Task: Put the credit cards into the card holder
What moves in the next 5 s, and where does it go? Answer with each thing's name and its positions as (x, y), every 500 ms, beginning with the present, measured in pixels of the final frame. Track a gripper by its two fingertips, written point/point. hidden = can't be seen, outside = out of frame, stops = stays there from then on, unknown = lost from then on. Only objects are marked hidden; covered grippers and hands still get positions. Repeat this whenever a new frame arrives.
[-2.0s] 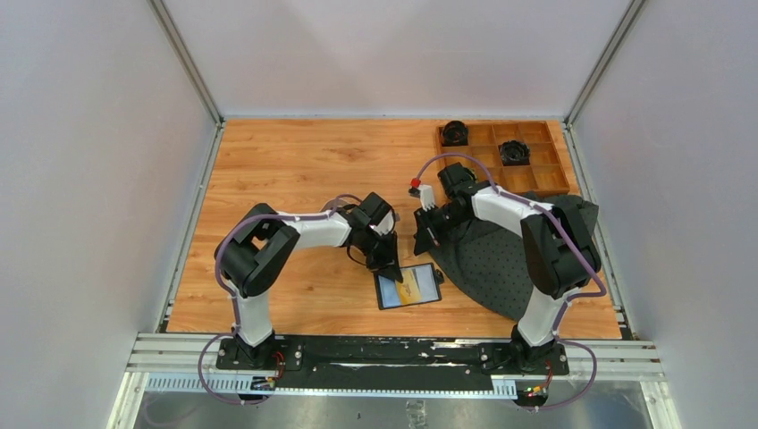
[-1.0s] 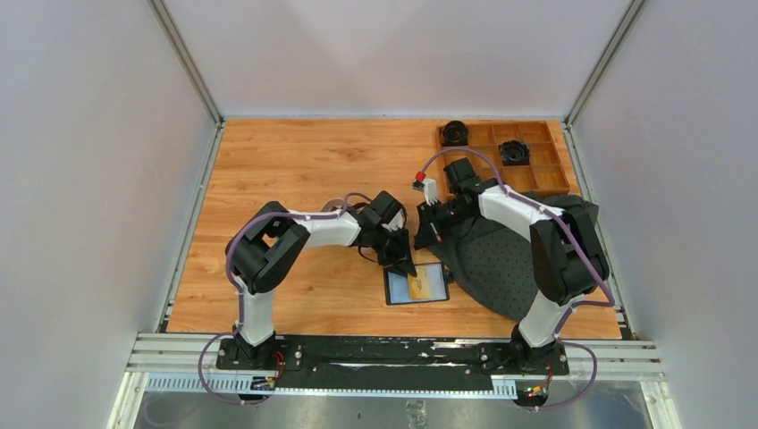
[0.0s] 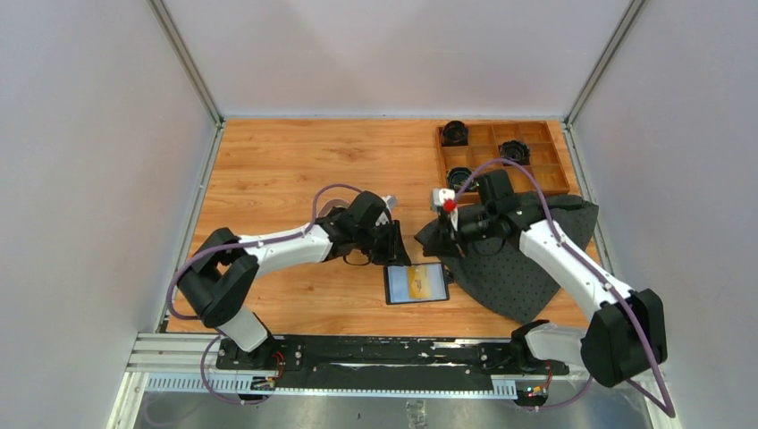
robot's left gripper: (403, 264)/(410, 263) (397, 282)/(399, 282) (402, 283)/(403, 283) (402, 284)/(403, 284) (402, 284)/(403, 284) (402, 284)/(404, 284) (395, 271)/(399, 272) (352, 266)/(368, 269) (346, 274)/(365, 275) (357, 285)/(378, 284) (367, 283)/(385, 281)
robot's right gripper: (423, 253)/(423, 250) (405, 290)/(405, 290) (401, 288)/(401, 288) (405, 288)/(405, 288) (416, 286)/(416, 286) (425, 285)/(424, 284) (435, 279)/(432, 269) (441, 280)/(439, 269) stops

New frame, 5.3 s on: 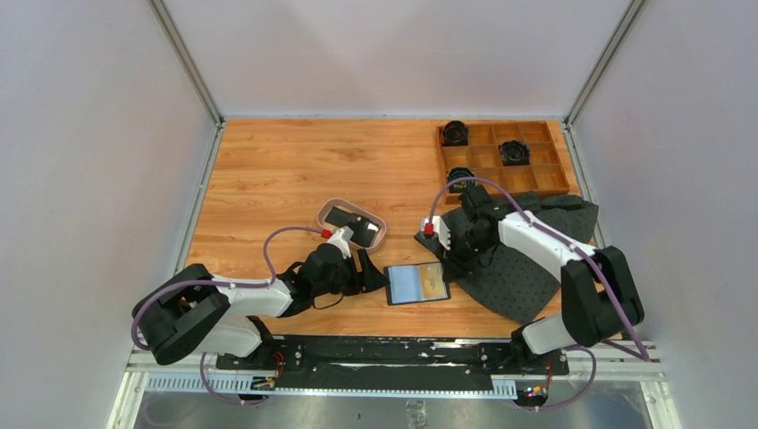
black card holder: (417, 283) (417, 283) (418, 283) (418, 283) (414, 283) (403, 285) stops
robot's left gripper: (372, 283)/(389, 280) (373, 284)/(390, 281) (374, 284)/(391, 281) (374, 284)/(391, 281) (375, 285)/(392, 281) (375, 285)/(390, 281) (365, 285)/(377, 281) (361, 287)/(373, 283) (362, 289)/(373, 284) (361, 290)/(374, 285) (365, 288)/(382, 284)
robot's right gripper: (444, 279)/(444, 273) (445, 274)/(446, 263) (444, 280)/(446, 266) (444, 274)/(444, 272) (438, 271)/(439, 269) (403, 262)/(403, 260) (377, 276)/(377, 275) (370, 275)/(371, 271) (377, 270)/(376, 255) (420, 258)/(420, 251) (410, 279)/(411, 277)

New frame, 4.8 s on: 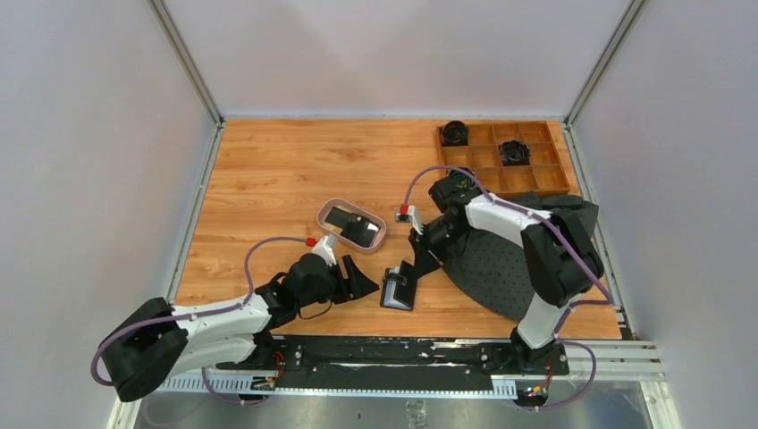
black card holder: (399, 287) (399, 288) (399, 289) (401, 289) (403, 290) (401, 285) (383, 278) (382, 291) (388, 290) stops
robot's left gripper: (363, 289)/(378, 285) (368, 291)/(387, 287) (382, 296)/(400, 291) (383, 292)/(397, 287) (396, 292)/(399, 291) (395, 286)/(396, 285) (384, 276)/(385, 277) (386, 290)/(386, 290) (391, 292)/(405, 306) (399, 293)/(416, 309) (351, 277)/(377, 288)
robot's right gripper: (414, 277)/(414, 275) (408, 280)/(409, 278) (408, 280)/(410, 278) (409, 280)/(410, 278) (409, 280)/(410, 279) (416, 263)/(419, 253) (437, 239)/(441, 228) (452, 229)/(457, 219) (456, 226)/(461, 217) (459, 227)/(464, 218) (453, 262)/(452, 241)

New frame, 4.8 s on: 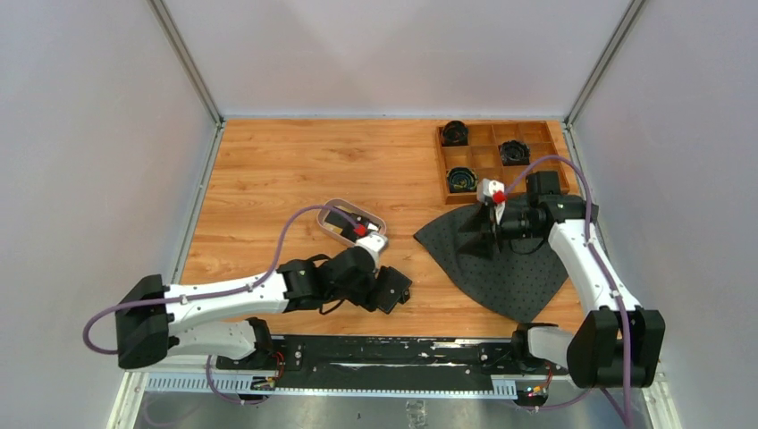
black card holder: (388, 290) (388, 290) (388, 290) (391, 292) (402, 291) stops
robot's left gripper: (364, 284)/(384, 296) (355, 281)/(368, 284) (360, 283)/(363, 283) (370, 295)/(372, 295) (393, 307)/(396, 308) (387, 287)/(396, 290) (362, 249)/(386, 270) (353, 263)/(377, 278) (359, 278)/(381, 285) (365, 280)/(385, 284) (355, 269)/(373, 273)
robot's right gripper: (456, 249)/(457, 231) (441, 272)/(440, 266) (434, 279)/(434, 277) (430, 281)/(430, 279) (430, 267)/(430, 265) (435, 272)/(435, 264) (435, 273)/(435, 265) (421, 285)/(421, 272) (411, 281)/(415, 269) (414, 270)/(414, 270) (408, 267)/(408, 267)

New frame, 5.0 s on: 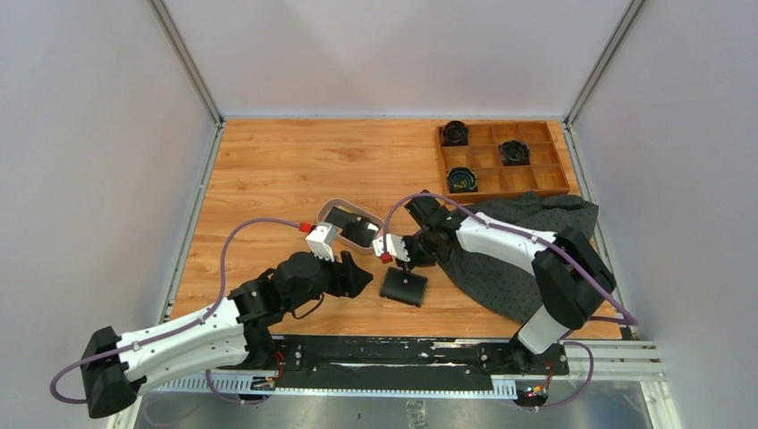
robot's left gripper: (353, 269)/(371, 273) (348, 271)/(368, 279) (363, 253)/(388, 273) (360, 244)/(384, 263) (371, 243)/(391, 258) (386, 252)/(394, 258) (389, 254)/(396, 258) (394, 256)/(395, 257) (397, 257)/(397, 258) (400, 261)/(400, 261) (400, 267)/(400, 268)
robot's right gripper: (407, 266)/(407, 266) (400, 264)/(395, 255) (415, 272)/(411, 258) (421, 270)/(418, 258) (419, 269)/(419, 260) (425, 262)/(425, 255) (425, 261)/(425, 255) (425, 262)/(425, 256) (430, 274)/(425, 263) (418, 281)/(413, 273) (414, 280)/(411, 276)

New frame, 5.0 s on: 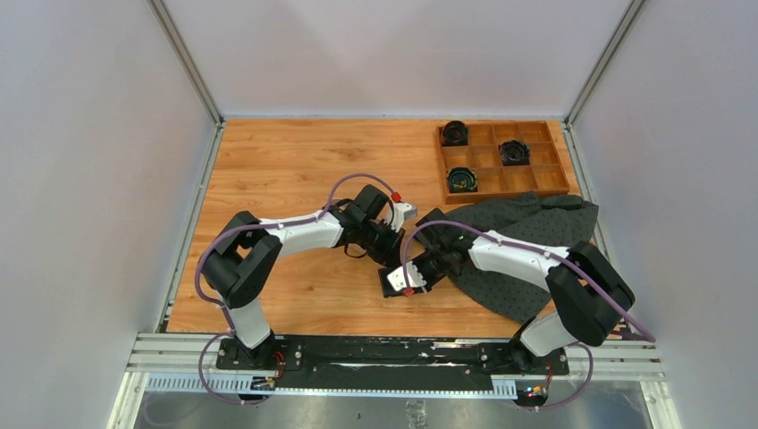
robot's left gripper: (400, 268)/(400, 268) (398, 268)/(398, 268) (399, 270)/(399, 270) (399, 271)/(400, 272) (397, 272)/(399, 275) (393, 271)/(400, 278) (386, 263)/(395, 275) (394, 258)/(401, 268) (398, 259)/(404, 266) stops

